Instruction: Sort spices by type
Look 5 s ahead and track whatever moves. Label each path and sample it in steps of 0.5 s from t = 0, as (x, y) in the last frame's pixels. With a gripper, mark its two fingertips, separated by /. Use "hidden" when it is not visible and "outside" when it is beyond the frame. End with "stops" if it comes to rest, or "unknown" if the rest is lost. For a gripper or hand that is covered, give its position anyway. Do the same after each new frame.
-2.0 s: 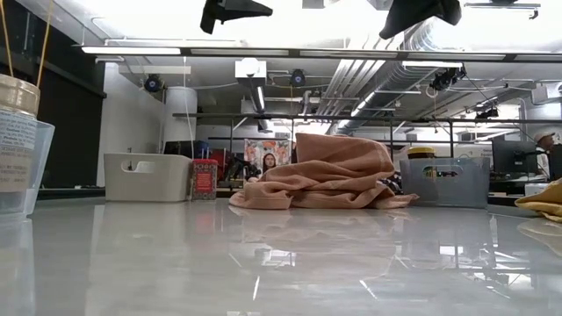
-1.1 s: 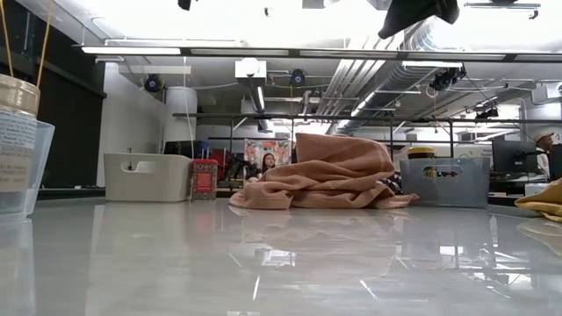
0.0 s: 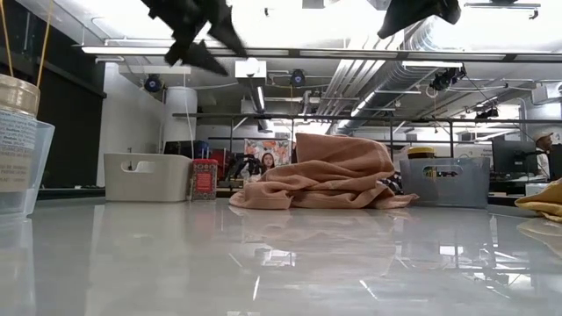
red patterned paprika tin: (204, 180) (204, 180) (204, 180) (202, 180) (206, 180) (200, 178) (191, 176) stops
robot's left gripper: (229, 72)/(248, 57) (206, 109)/(210, 109) (207, 150)/(207, 150) (204, 161)/(204, 161) (209, 160)/(209, 160) (205, 155)/(205, 155) (204, 106)/(204, 106) (213, 66)/(213, 66) (203, 62)/(207, 61) (197, 77)/(224, 67) (183, 120)/(224, 110)
robot's right gripper: (380, 37)/(380, 37) (376, 33)/(376, 33) (374, 32)/(374, 32) (374, 32)/(374, 32) (375, 32)/(375, 32) (375, 32)/(375, 32) (375, 32)/(375, 32) (376, 33)/(376, 33) (436, 55)/(436, 55) (489, 42)/(489, 42) (539, 88)/(539, 88)

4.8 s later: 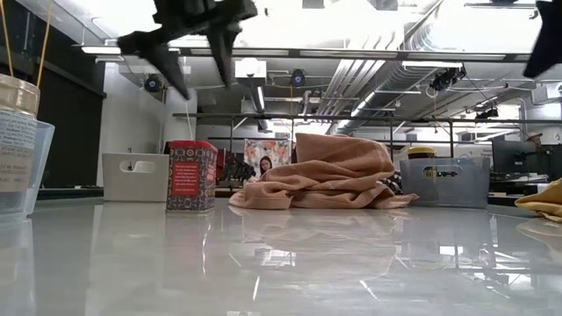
red patterned paprika tin: (191, 176) (191, 176) (193, 176) (195, 176) (201, 167) (225, 123) (220, 86) (203, 75) stops
robot's left gripper: (190, 100)/(228, 90) (177, 138)/(219, 127) (179, 154)/(223, 146) (179, 163)/(221, 157) (192, 161)/(214, 158) (228, 110)/(247, 102) (218, 63)/(228, 57) (205, 64)/(208, 63) stops
robot's right gripper: (525, 75)/(525, 75) (542, 92)/(542, 92) (540, 91)/(540, 91) (541, 92)/(541, 92) (541, 92)/(541, 92) (542, 91)/(542, 91) (540, 90)/(540, 90) (516, 92)/(516, 92) (506, 91)/(506, 91) stops

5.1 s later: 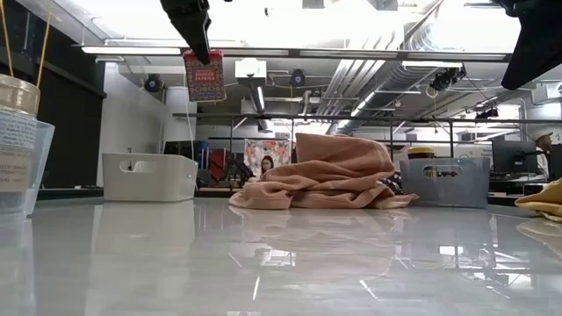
red patterned paprika tin: (205, 75) (205, 75) (205, 75) (205, 75) (205, 75) (205, 75) (176, 105) (164, 132) (158, 153) (151, 162) (148, 163)
robot's left gripper: (209, 63)/(208, 63) (209, 63)/(208, 63) (210, 63)/(207, 62) (210, 63)/(207, 62) (211, 63)/(206, 61) (212, 63)/(206, 61) (184, 94)/(178, 92) (170, 107)/(167, 104) (162, 143)/(156, 143) (163, 150)/(156, 148) (156, 150)/(145, 145)
robot's right gripper: (504, 89)/(504, 89) (504, 89)/(504, 89) (504, 89)/(504, 89) (504, 89)/(504, 89) (504, 89)/(504, 89) (504, 89)/(504, 89) (502, 87)/(502, 87) (501, 85)/(501, 85) (499, 82)/(499, 82) stops

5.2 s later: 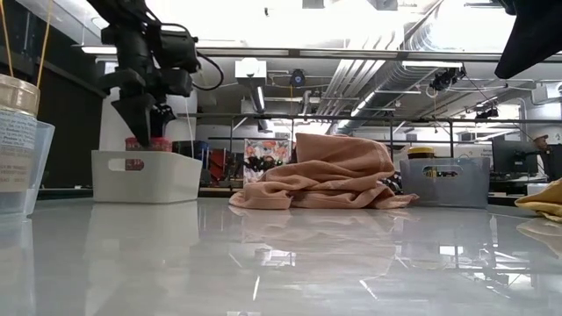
red patterned paprika tin: (148, 163) (145, 175) stops
robot's left gripper: (158, 152)/(147, 147) (167, 150)/(154, 147) (198, 103)/(191, 101) (217, 51)/(218, 34) outside outside outside outside outside stops
robot's right gripper: (497, 78)/(497, 79) (497, 77)/(497, 77) (500, 79)/(500, 79) (503, 82)/(503, 82) (503, 82)/(503, 82) (525, 70)/(525, 70) outside outside outside outside outside

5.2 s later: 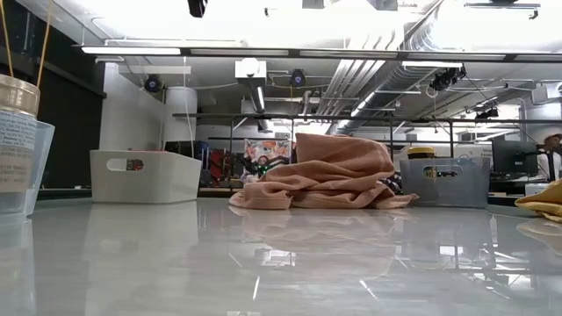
red patterned paprika tin: hidden hidden (320, 179) (320, 179) (320, 179) (318, 179) (311, 178) (239, 136) (181, 102) hidden hidden
robot's left gripper: outside outside outside (322, 41)/(303, 32) (344, 131)/(310, 136) (336, 152)/(301, 157) (326, 174)/(298, 177) (268, 76)/(260, 69) (173, 113)/(169, 114) (170, 146)/(164, 148) (171, 160)/(159, 164)
robot's right gripper: outside (374, 136)/(374, 136) (327, 88)/(327, 88) outside outside outside outside outside outside outside outside

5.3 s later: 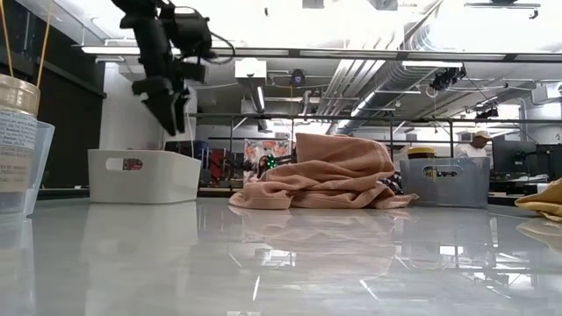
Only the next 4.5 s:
robot's left gripper: (181, 135)/(173, 137) (132, 135)/(132, 135) (126, 158)/(126, 158) (137, 163)/(137, 163) (146, 152)/(146, 152) (182, 163)/(182, 163) (182, 163)/(182, 163) (186, 127)/(186, 127) (125, 151)/(125, 151) (140, 152)/(140, 152)

